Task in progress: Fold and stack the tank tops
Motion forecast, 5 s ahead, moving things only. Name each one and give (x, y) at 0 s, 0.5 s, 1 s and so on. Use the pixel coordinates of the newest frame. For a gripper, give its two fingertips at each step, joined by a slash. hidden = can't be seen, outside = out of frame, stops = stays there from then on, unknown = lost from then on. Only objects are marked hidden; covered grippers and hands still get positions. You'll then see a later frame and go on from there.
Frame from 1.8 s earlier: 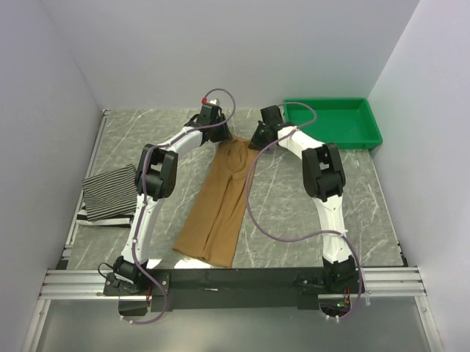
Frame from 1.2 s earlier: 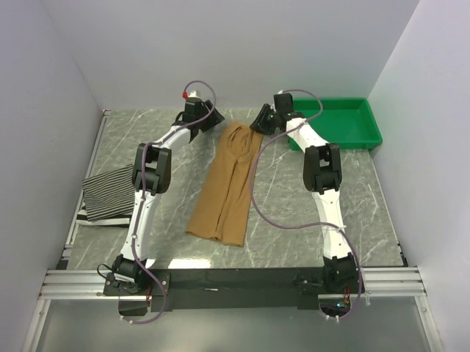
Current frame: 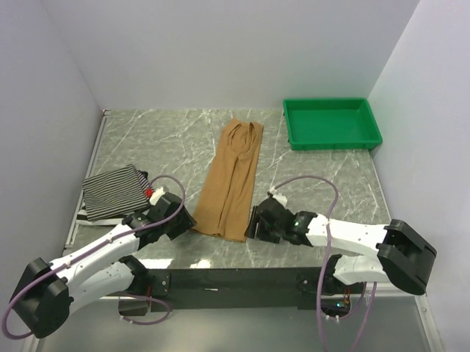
brown tank top: (231, 182) (231, 182) (231, 182) (228, 194) (230, 185) (232, 177) (232, 175) stops
robot's left gripper: (185, 229)/(195, 222) (185, 228)/(197, 220) (191, 224)/(193, 223) (189, 230)/(189, 230) (202, 205)/(202, 205) (208, 167)/(211, 165) (198, 164)/(204, 160) (216, 185)/(216, 185) (223, 175)/(223, 175) (223, 171)/(225, 170) (209, 166)/(219, 160)
robot's right gripper: (246, 234)/(260, 237) (235, 236)/(247, 241) (237, 236)/(237, 236) (240, 255)/(240, 255) (248, 226)/(248, 226) (247, 183)/(253, 185) (250, 175)/(261, 177) (242, 194)/(244, 194) (246, 182)/(248, 183) (247, 175)/(249, 175) (250, 166)/(257, 167)

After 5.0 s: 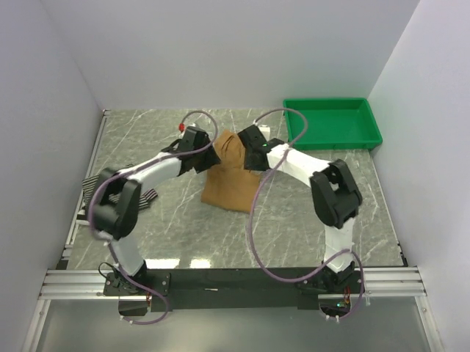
brown tank top: (232, 173) (232, 173) (232, 173) (232, 173) (233, 173) (230, 181) (223, 201) (224, 187) (223, 185) (221, 183) (220, 181)
robot's left gripper: (210, 166)/(220, 161) (194, 198)/(205, 190) (197, 199)/(206, 192) (198, 202)/(205, 196) (204, 199)/(207, 197) (203, 212)/(203, 212) (198, 216)/(198, 216) (197, 171)/(197, 171) (182, 165)/(194, 154) (184, 200)/(198, 187) (193, 196)/(206, 184)
robot's right gripper: (249, 167)/(256, 168) (256, 199)/(266, 201) (245, 208)/(252, 212) (244, 208)/(250, 212) (248, 209)/(251, 210) (252, 214)/(252, 214) (252, 226)/(252, 226) (249, 169)/(249, 169) (252, 162)/(261, 164) (235, 188)/(237, 188) (238, 192)/(238, 192)

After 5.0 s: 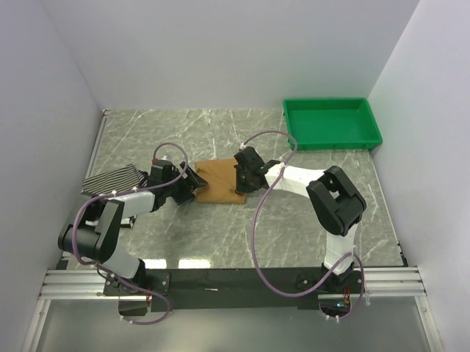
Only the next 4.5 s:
brown tank top: (220, 181) (222, 178) (224, 177) (226, 175) (190, 185) (150, 190) (128, 192) (122, 195) stops
robot's left gripper: (194, 195)/(207, 183) (200, 194)/(212, 182) (206, 194)/(215, 180) (211, 182)/(211, 182) (169, 191)/(169, 191) (129, 186)/(129, 186) (104, 195)/(104, 195) (88, 201)/(104, 180) (159, 168)/(180, 154) (209, 193)/(233, 188)
robot's right gripper: (238, 191)/(238, 191) (242, 187)/(242, 187) (243, 186)/(243, 186) (242, 185)/(245, 185) (243, 172)/(252, 172) (241, 173)/(250, 174) (239, 179)/(247, 179) (240, 183)/(250, 184) (255, 176)/(268, 177) (273, 188)/(292, 191)

